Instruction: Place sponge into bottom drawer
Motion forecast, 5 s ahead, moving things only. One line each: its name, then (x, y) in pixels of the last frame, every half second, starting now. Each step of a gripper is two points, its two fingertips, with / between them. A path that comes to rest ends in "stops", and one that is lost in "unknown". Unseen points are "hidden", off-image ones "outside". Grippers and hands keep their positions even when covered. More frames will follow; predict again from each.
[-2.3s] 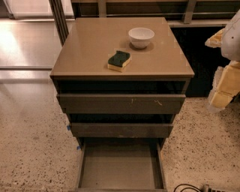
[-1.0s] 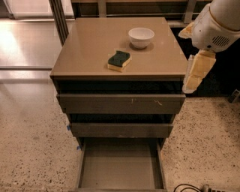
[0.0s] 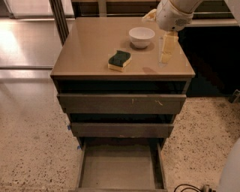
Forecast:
robot gripper: (143, 20)/(162, 66) (142, 17)/(161, 63) (127, 20)/(150, 63) (106, 29)/(131, 67) (98, 34)/(123, 71) (99, 39)/(124, 73) (104, 47)/(126, 78) (105, 53)/(124, 78) (106, 59)/(121, 78) (107, 63)/(120, 77) (107, 64)/(119, 77)

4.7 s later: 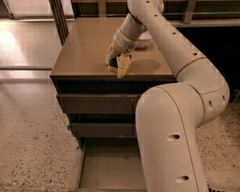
green and yellow sponge: (120, 63) (119, 62) (119, 61) (116, 53) (111, 51) (107, 54) (102, 56) (104, 73) (107, 89) (112, 111) (119, 139)
robot gripper: (107, 64)/(120, 77) (107, 64)/(119, 77) (106, 62)/(118, 75) (104, 55)/(113, 67) (99, 54)/(108, 66) (92, 56)/(103, 70) (84, 57)/(98, 73) (87, 72)/(100, 90) (90, 87)/(101, 107) (96, 108)/(105, 130) (104, 134)/(112, 157)

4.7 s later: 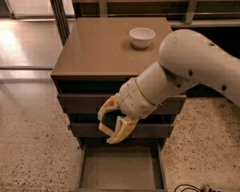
green and yellow sponge: (116, 122) (121, 147) (122, 160) (122, 168) (120, 176) (118, 179) (118, 174) (120, 169) (125, 168) (130, 172) (131, 173)
robot gripper: (99, 118)/(108, 142) (107, 142)/(115, 165) (109, 155)/(117, 178) (110, 164)/(116, 186) (109, 171)/(115, 190) (109, 175)/(114, 190) (110, 170)/(114, 188) (113, 165)/(116, 183) (119, 165)/(122, 182) (124, 169)/(127, 185) (125, 170)/(127, 186)

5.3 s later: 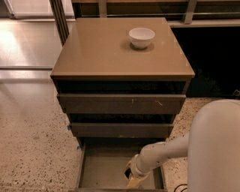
green and yellow sponge: (132, 174) (137, 174) (138, 173) (133, 171) (127, 173) (120, 171) (119, 172) (118, 175) stops
robot gripper: (126, 171)/(128, 186) (131, 172)/(132, 187) (132, 171)/(134, 185) (127, 169)/(128, 182) (121, 171)/(122, 183) (114, 169)/(115, 181) (113, 169)/(114, 181) stops

